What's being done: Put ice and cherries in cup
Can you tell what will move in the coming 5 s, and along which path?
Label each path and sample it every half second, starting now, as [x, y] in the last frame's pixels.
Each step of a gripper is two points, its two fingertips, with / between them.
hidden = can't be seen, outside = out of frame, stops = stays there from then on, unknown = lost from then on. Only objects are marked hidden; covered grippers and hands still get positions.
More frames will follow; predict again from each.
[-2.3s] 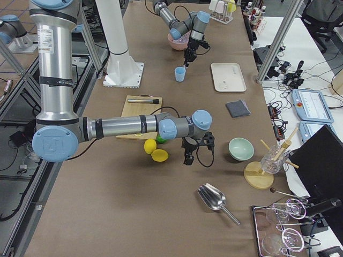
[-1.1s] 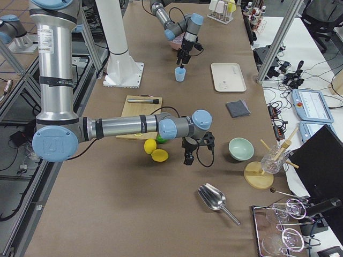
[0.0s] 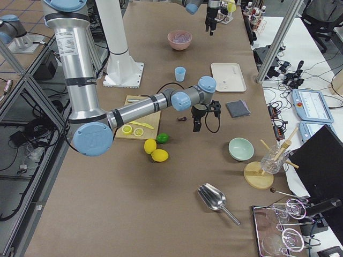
dark red cherries: [182, 119] [182, 119] [182, 119] [182, 119] [182, 119] [182, 119] [182, 116] [182, 112] [182, 102] [181, 87] [180, 71]
robot's left gripper: [207, 33]/[211, 37] [213, 8]/[212, 14] outside/[205, 5] outside/[202, 1] stops
robot's right gripper: [194, 119]/[195, 132] [193, 111]/[194, 122] [190, 114]/[191, 125] [186, 113]/[187, 123] [184, 114]/[184, 125] [182, 116]/[182, 125] [180, 116]/[180, 124] [180, 114]/[180, 117] [184, 99]/[183, 101] [181, 81]/[180, 83] [176, 70]/[176, 72]

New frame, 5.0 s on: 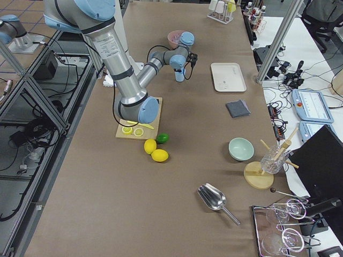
robot's left gripper: outside/[202, 1] outside/[202, 1] outside/[202, 1] outside/[202, 1] outside/[203, 2] outside/[204, 1] outside outside outside stops
robot's right gripper: [176, 70]/[176, 72] [176, 67]/[175, 69] [176, 65]/[175, 72] [181, 68]/[179, 78] [198, 86]/[196, 97] [212, 108]/[213, 122] [214, 133]/[220, 148] [211, 151]/[215, 169] [209, 162]/[211, 181] [209, 165]/[211, 184] [210, 162]/[213, 180]

